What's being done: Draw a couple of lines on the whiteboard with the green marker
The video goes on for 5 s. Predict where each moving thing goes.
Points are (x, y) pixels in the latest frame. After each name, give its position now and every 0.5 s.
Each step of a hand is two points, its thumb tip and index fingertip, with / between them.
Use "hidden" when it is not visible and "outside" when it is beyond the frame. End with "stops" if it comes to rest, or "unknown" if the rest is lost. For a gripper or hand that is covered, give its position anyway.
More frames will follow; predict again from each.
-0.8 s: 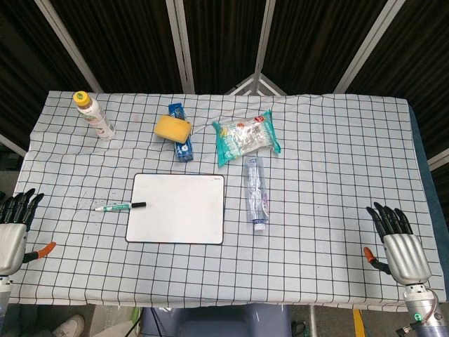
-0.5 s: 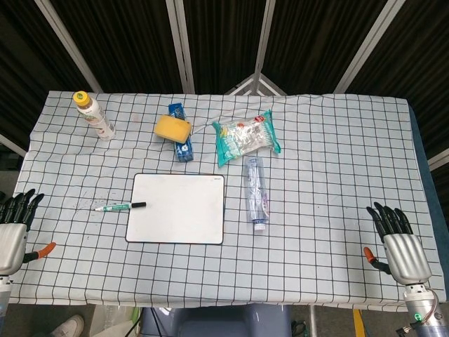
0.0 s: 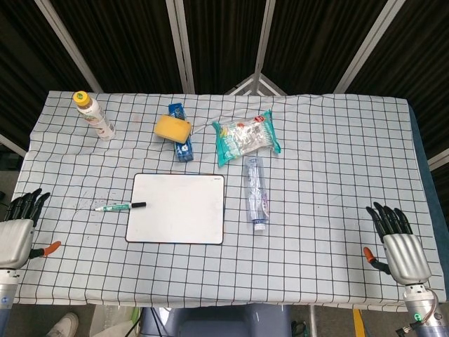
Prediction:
green marker with black cap: (121, 207) (121, 207) (121, 207) (121, 207) (121, 209) (136, 201) (172, 200) (195, 200) (196, 200) (183, 189) (178, 185)
left robot hand: (60, 243)/(49, 194) (86, 221)/(84, 196) (104, 216)/(103, 198) (119, 211)/(120, 201) (123, 212)/(123, 204) (140, 205)/(140, 198) (174, 203)/(173, 196) (196, 203)/(195, 197) (197, 203)/(196, 197) (184, 192)/(183, 186) (178, 188)/(177, 181)

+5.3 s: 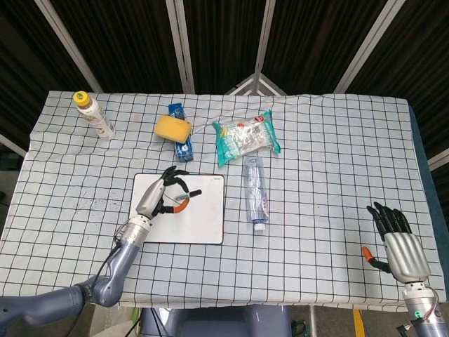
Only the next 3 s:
green marker with black cap: (187, 196) (203, 206) (201, 207) (180, 208) (167, 197) (139, 192) (123, 197)
left robot hand: (188, 199)/(187, 192) (204, 209)/(203, 202) (201, 211)/(201, 204) (180, 211)/(179, 204) (168, 201)/(168, 194) (139, 195)/(139, 188) (122, 207)/(123, 189)

